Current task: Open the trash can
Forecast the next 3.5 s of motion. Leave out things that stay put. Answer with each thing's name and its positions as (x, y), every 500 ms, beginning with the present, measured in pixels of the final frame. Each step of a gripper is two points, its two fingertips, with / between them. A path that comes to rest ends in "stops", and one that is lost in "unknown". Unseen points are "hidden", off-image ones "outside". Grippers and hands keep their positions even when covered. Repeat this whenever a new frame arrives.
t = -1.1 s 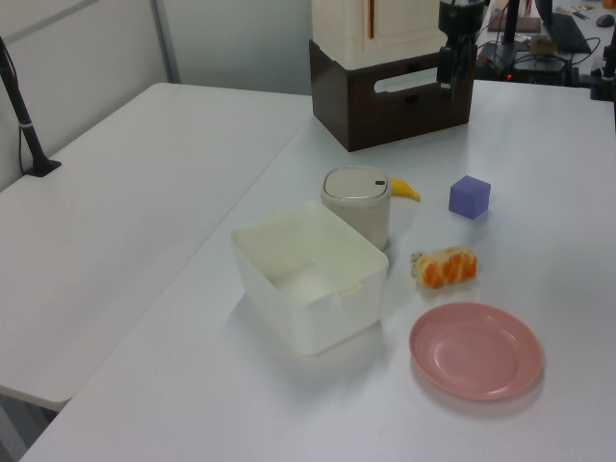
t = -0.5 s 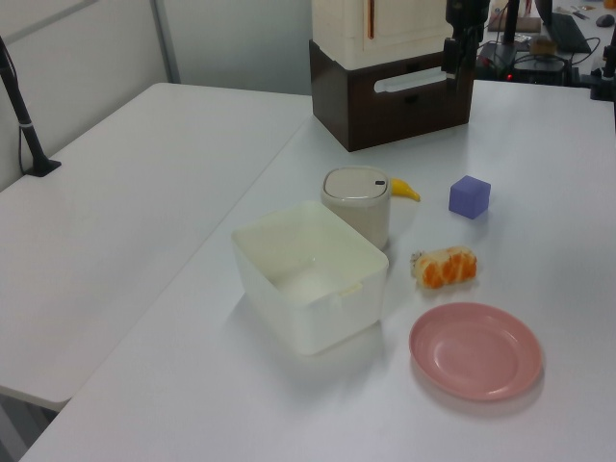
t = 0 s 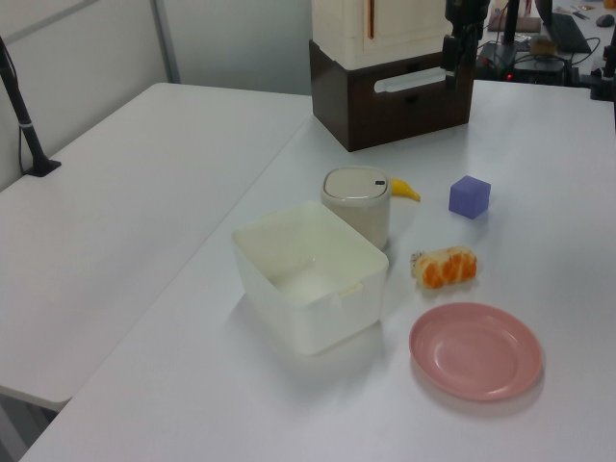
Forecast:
beige trash can lid: (355, 183) (355, 183) (355, 183) (355, 183) (355, 183) (353, 181) (346, 163) (331, 157)
gripper: (466, 66)/(450, 86) (464, 68)/(447, 88) (460, 75)/(446, 95) (404, 114)/(403, 117) (367, 165)/(367, 165) (360, 190)/(360, 190) (389, 137)/(387, 143) (437, 82)/(425, 98)

